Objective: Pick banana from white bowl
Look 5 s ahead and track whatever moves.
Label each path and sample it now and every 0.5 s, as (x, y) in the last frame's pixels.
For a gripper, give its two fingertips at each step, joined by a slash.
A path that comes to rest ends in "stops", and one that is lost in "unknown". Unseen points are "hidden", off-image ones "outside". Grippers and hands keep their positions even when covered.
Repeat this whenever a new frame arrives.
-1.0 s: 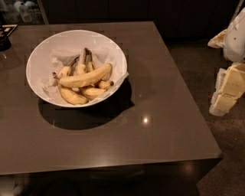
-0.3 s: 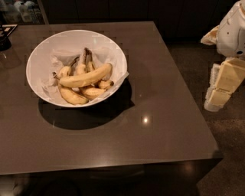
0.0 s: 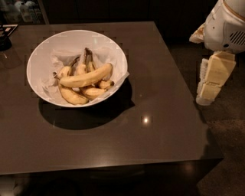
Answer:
robot gripper: (203, 103)/(191, 40) (192, 98)/(179, 38) (174, 93)/(163, 36) (153, 88)/(144, 34) (131, 82)/(126, 32) (114, 83)/(111, 37) (104, 82)/(102, 43) (97, 84)/(96, 50) (94, 87)/(92, 56) (94, 89)/(92, 63) (94, 86)/(92, 72)

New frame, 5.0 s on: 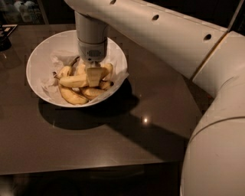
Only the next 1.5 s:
yellow banana: (86, 78) (91, 75) (96, 70) (103, 70)
robot gripper: (94, 86)/(92, 72) (97, 84)/(96, 70) (101, 80)/(101, 66) (109, 82)/(107, 67)

